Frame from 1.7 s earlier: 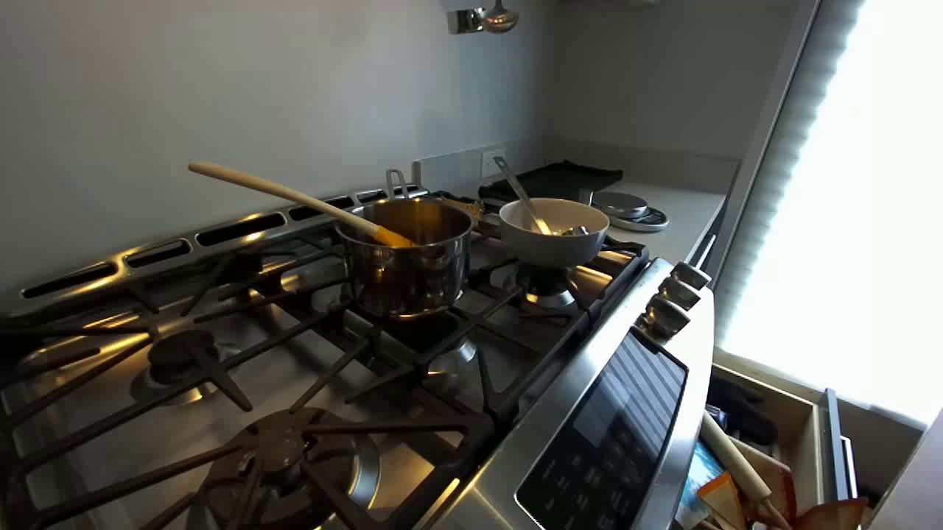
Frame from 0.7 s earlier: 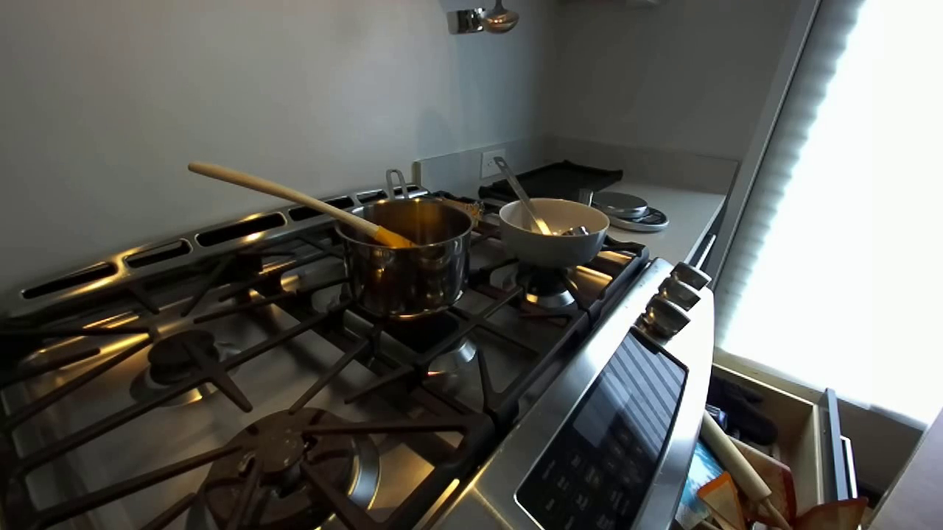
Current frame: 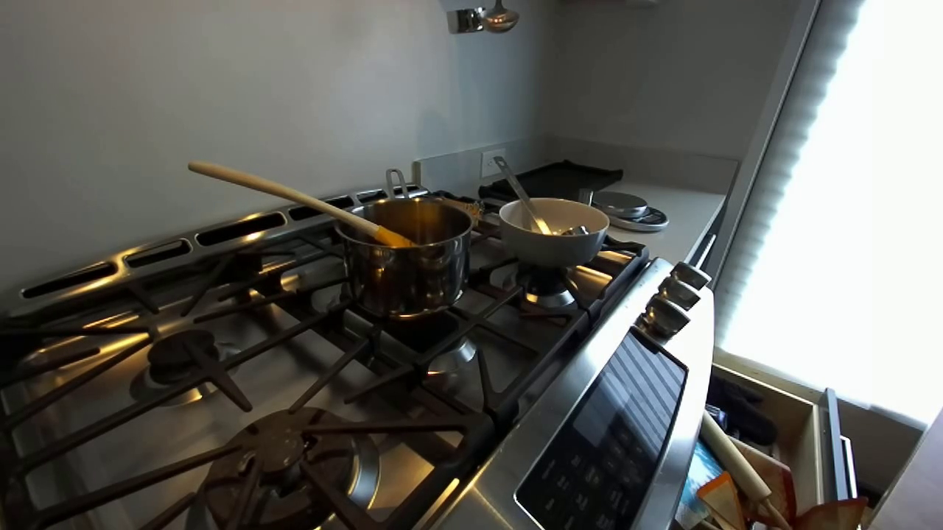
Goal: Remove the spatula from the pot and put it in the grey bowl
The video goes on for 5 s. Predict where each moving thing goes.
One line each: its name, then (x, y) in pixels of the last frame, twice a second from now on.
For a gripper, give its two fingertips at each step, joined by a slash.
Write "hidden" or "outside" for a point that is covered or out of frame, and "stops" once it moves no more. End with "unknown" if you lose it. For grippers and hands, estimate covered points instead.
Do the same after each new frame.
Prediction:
yellow spatula with wooden handle: (318, 208) (318, 208) (318, 208) (318, 208) (318, 208) (318, 208) (318, 208) (318, 208) (318, 208) (315, 208) (311, 182)
gripper: outside (676, 90)/(649, 114) (624, 69)/(602, 101) (477, 71)/(457, 108) (436, 81)/(416, 119) (399, 152)/(374, 182) (399, 180)/(375, 200) (392, 194)/(378, 209) (377, 211)/(367, 226) (361, 222)/(355, 236) (339, 228)/(337, 234)

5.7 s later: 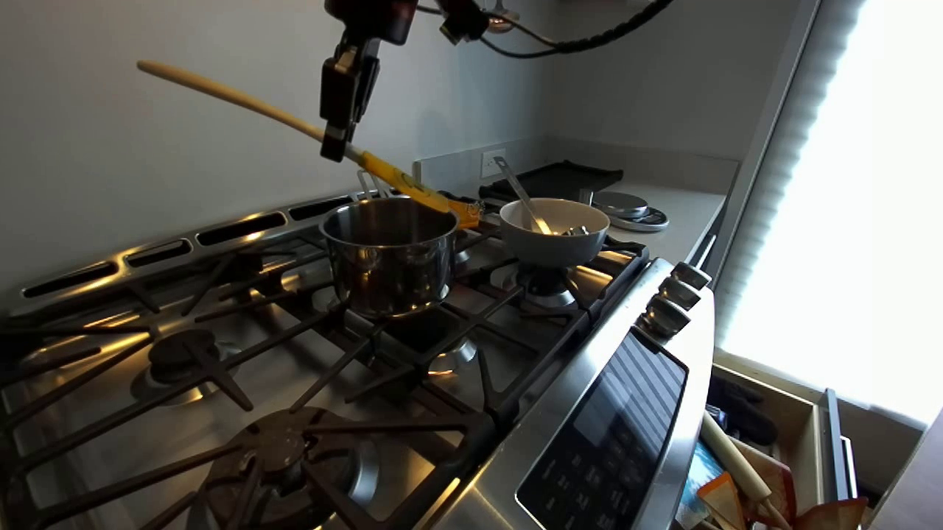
yellow spatula with wooden handle: (305, 130) (424, 106) (424, 106) (461, 100) (503, 91) (550, 76) (551, 72) (553, 68) (547, 69) (529, 76) (508, 110)
gripper: (338, 153)/(334, 159) (442, 122)/(438, 128) (443, 123)/(438, 128) (502, 124)/(499, 127) (507, 119)/(506, 121) (554, 103)/(557, 103) (559, 94)/(562, 95) (549, 82)/(551, 85) (548, 85)/(549, 87) (525, 97)/(525, 98) (505, 135)/(506, 136)

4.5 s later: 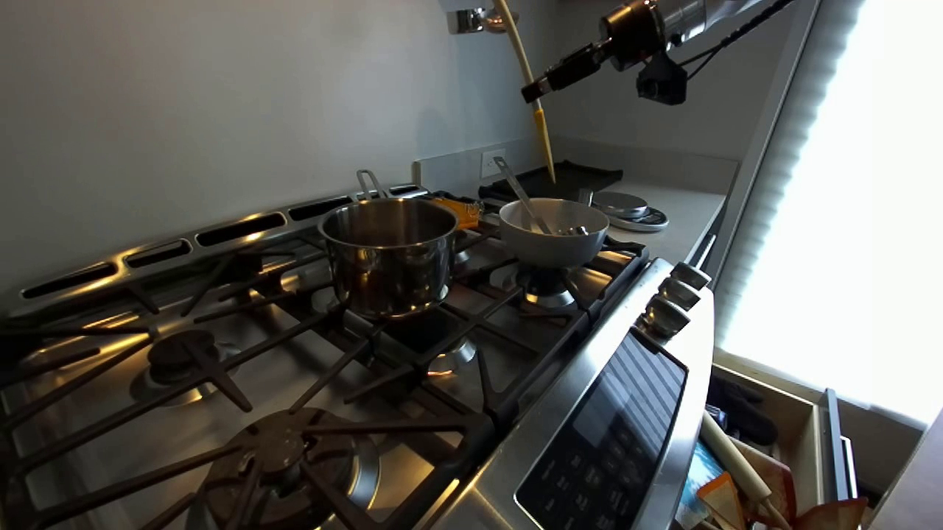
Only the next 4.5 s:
yellow spatula with wooden handle: (528, 77) (508, 111) (501, 118) (498, 139) (498, 156) (502, 168) (506, 177) (508, 179) (505, 186) (500, 193)
grey bowl: (554, 231) (554, 231) (554, 231) (554, 231) (555, 232) (565, 236) (574, 238) stops
metal utensil: (532, 206) (532, 206) (532, 206) (532, 206) (534, 207) (547, 210) (560, 212) stops
gripper: (522, 99)/(523, 101) (505, 135)/(505, 136) (499, 141)/(499, 143) (492, 162)/(492, 164) (502, 179)/(501, 181) (505, 188)/(503, 190) (511, 195)/(508, 196) (512, 196)/(509, 197) (517, 191)/(508, 196) (514, 184)/(502, 191)

